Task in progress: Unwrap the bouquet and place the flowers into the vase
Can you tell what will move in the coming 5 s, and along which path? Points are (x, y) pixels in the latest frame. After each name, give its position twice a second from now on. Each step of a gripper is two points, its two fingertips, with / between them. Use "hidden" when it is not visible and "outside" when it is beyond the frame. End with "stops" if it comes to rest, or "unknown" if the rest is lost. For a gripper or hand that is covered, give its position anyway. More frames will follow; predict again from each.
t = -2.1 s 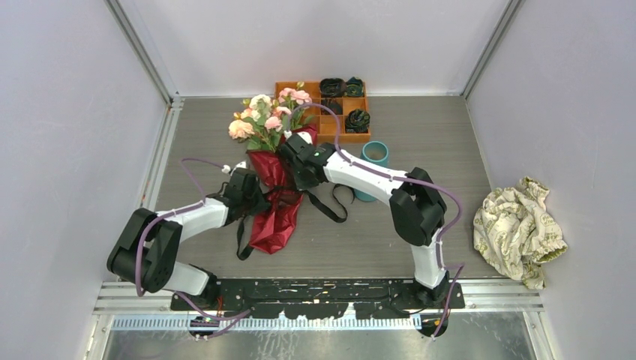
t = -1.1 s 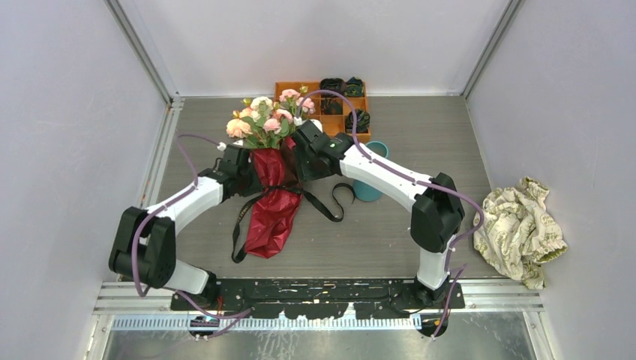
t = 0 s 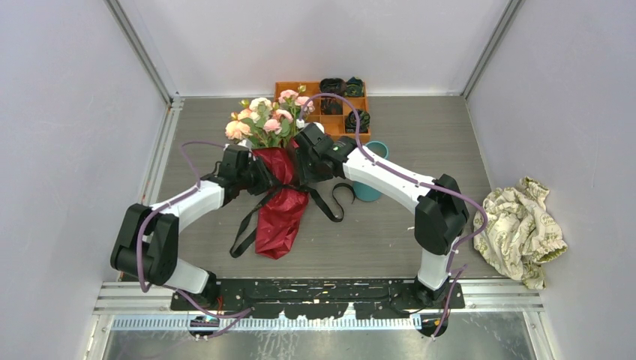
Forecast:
red wrapping paper: (281, 196) (282, 196) (286, 195) (284, 196) (280, 198) (275, 199) (268, 197) (249, 199) (227, 203) stops
black ribbon: (289, 203) (289, 203) (289, 202) (288, 199) (286, 196) (282, 192) (276, 186) (263, 187) (249, 191) (254, 201) (254, 201)
rust-orange rose stem: (281, 159) (281, 159) (283, 159) (282, 159) (280, 159) (278, 159) (276, 159) (272, 159) stops
peach flower stem: (247, 144) (247, 144) (247, 144) (246, 145) (244, 145) (241, 145) (237, 145) (232, 144) (227, 142) stops
robot's left gripper: (274, 186)/(280, 183) (279, 188)/(283, 185) (280, 184)/(281, 184) (276, 182)/(276, 182) (274, 183)/(274, 183) (254, 187)/(254, 187) (235, 190)/(235, 190) (213, 190)/(214, 190) (193, 179)/(193, 179) (201, 192)/(201, 191) (202, 193)/(204, 190)
robot's right gripper: (303, 182)/(316, 179) (302, 182)/(314, 180) (303, 191)/(313, 188) (297, 191)/(308, 188) (290, 181)/(306, 177) (303, 178)/(319, 176) (321, 175)/(337, 174) (328, 173)/(344, 173) (344, 166)/(361, 166) (336, 159)/(353, 159) (317, 167)/(333, 165)

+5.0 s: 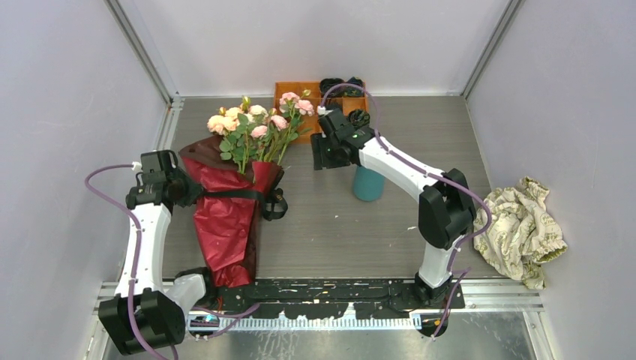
red wrapping paper: (229, 207) (229, 207) (230, 207) (233, 208) (238, 211) (242, 214) (244, 216) (279, 196) (298, 190) stops
black ribbon: (254, 201) (255, 203) (255, 204) (250, 209) (243, 218) (242, 221) (245, 221) (286, 203) (313, 202) stops
rust-orange rose stem: (267, 159) (267, 159) (267, 159) (267, 159) (267, 159) (267, 159) (267, 159) (278, 163) (286, 167) stops
peach flower stem: (227, 142) (227, 142) (227, 142) (227, 142) (227, 142) (227, 142) (227, 142) (231, 142) (237, 153) stops
robot's left gripper: (201, 193)/(204, 189) (196, 191)/(201, 184) (188, 172)/(195, 164) (201, 178)/(205, 173) (199, 179)/(211, 165) (204, 170)/(222, 152) (225, 167)/(226, 166) (229, 167)/(229, 167) (230, 165)/(230, 165) (207, 165)/(207, 165) (204, 169)/(204, 169)
robot's right gripper: (315, 168)/(331, 166) (276, 159)/(299, 154) (268, 175)/(290, 171) (274, 185)/(281, 184) (276, 182)/(278, 181) (273, 185)/(280, 183) (277, 183)/(277, 183) (301, 153)/(301, 153) (316, 138)/(330, 137) (304, 132)/(331, 129) (302, 174)/(324, 171)

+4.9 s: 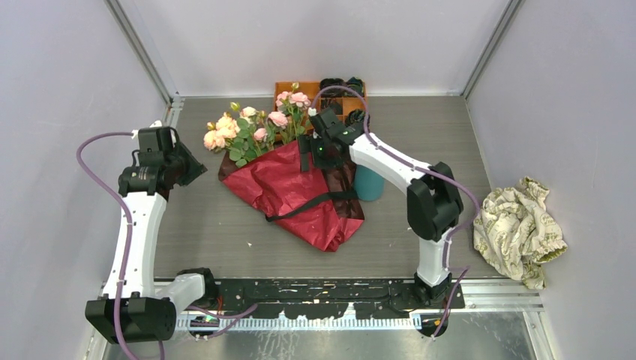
red wrapping paper: (299, 190) (296, 195) (290, 204) (282, 209) (288, 206) (292, 203) (281, 214) (274, 221) (276, 228) stops
black ribbon: (314, 202) (311, 212) (307, 228) (300, 258) (300, 273) (309, 275) (329, 281) stops
robot's left gripper: (204, 169)/(204, 169) (204, 172)/(204, 172) (197, 171)/(197, 171) (190, 172)/(191, 171) (204, 183)/(204, 183) (212, 188)/(212, 188) (211, 188)/(211, 188) (205, 179)/(205, 179) (206, 180)/(206, 180) (200, 177)/(201, 177) (188, 163)/(190, 162)
robot's right gripper: (302, 171)/(325, 168) (300, 175)/(301, 175) (270, 198)/(271, 198) (242, 253)/(256, 244) (263, 230)/(282, 218) (291, 221)/(313, 210) (303, 203)/(309, 201) (300, 234)/(300, 233) (333, 286)/(333, 286) (320, 271)/(334, 261) (283, 187)/(305, 177)

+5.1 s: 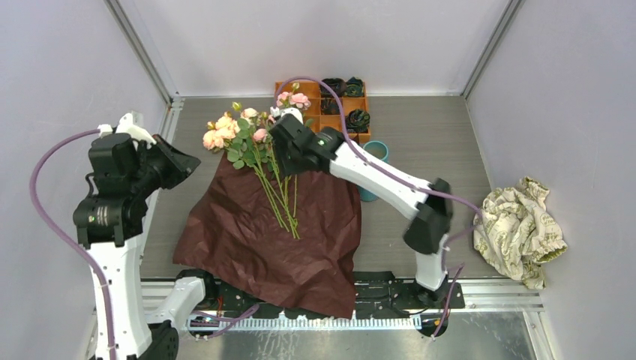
stem with large pink blooms: (295, 137) (295, 137) (295, 137) (295, 137) (295, 137) (295, 140) (315, 113) (341, 79) (367, 44) (374, 57) (375, 87)
robot's left gripper: (198, 159)/(199, 158) (213, 167)/(214, 166) (213, 169)/(214, 168) (215, 174)/(216, 173) (215, 174)/(216, 173) (215, 174)/(216, 173) (215, 174)/(215, 173) (218, 161)/(219, 160) (209, 110)/(210, 110) (204, 55)/(205, 55) (279, 124)/(280, 124)
robot's right gripper: (285, 170)/(297, 166) (295, 160)/(302, 159) (296, 157)/(304, 156) (296, 152)/(304, 152) (291, 152)/(298, 152) (296, 162)/(297, 162) (288, 135)/(290, 134) (356, 106)/(358, 106) (373, 78)/(375, 77) (370, 94)/(372, 94) (377, 130)/(379, 130)

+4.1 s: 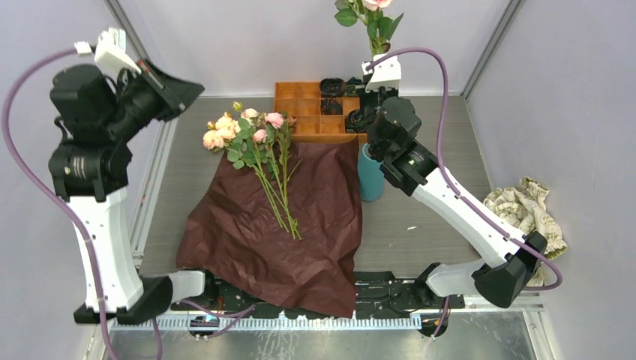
stem with large pink blooms: (374, 35) (374, 65) (375, 95) (376, 125) (364, 132) (354, 138) stops
rust-orange rose stem: (286, 169) (286, 169) (286, 169) (286, 169) (286, 169) (286, 169) (286, 169) (288, 170) (289, 173) (276, 108) (304, 83)
robot's left gripper: (202, 85)/(202, 85) (231, 60)/(231, 59) (280, 133)/(280, 133) (282, 138)/(283, 138) (283, 151)/(283, 151) (282, 153)/(284, 153) (280, 155)/(294, 153) (287, 156)/(296, 155) (289, 157)/(289, 157) (279, 100)/(280, 100) (305, 81)/(306, 81)
robot's right gripper: (373, 77)/(376, 77) (370, 102)/(372, 102) (377, 134)/(388, 134) (381, 146)/(410, 149) (391, 152)/(425, 155) (397, 163)/(430, 164) (393, 166)/(426, 167) (395, 170)/(427, 171) (395, 170)/(427, 171) (399, 169)/(430, 170) (404, 170)/(435, 172)

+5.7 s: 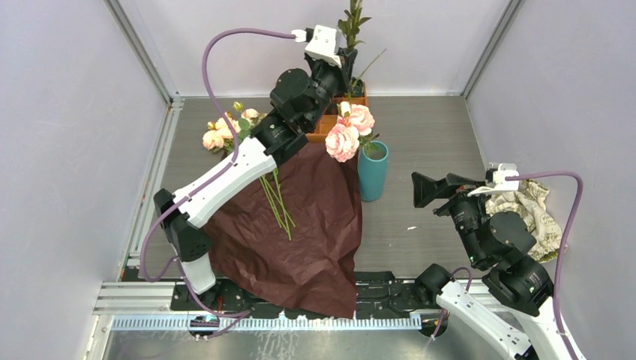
stem with large pink blooms: (355, 136) (357, 139) (361, 146) (366, 154) (371, 151) (383, 128) (373, 130) (370, 145) (358, 140) stops
rust-orange rose stem: (351, 56) (368, 57) (382, 71) (381, 96) (366, 120) (356, 127) stops
robot's left gripper: (355, 49)/(356, 49) (377, 54)/(378, 54) (385, 61)/(386, 62) (374, 96)/(377, 97) (358, 104)/(375, 111) (308, 115)/(328, 120) (232, 122)/(252, 122) (165, 155)/(181, 150) (134, 176)/(150, 168) (146, 173)/(162, 166) (147, 177)/(165, 169)
robot's right gripper: (413, 171)/(445, 172) (416, 171)/(449, 172) (415, 171)/(448, 172) (416, 171)/(448, 172) (415, 172)/(448, 172) (415, 169)/(448, 169) (408, 137)/(444, 136) (258, 102)/(293, 83) (234, 205)/(260, 182) (262, 221)/(280, 210) (264, 185)/(282, 179)

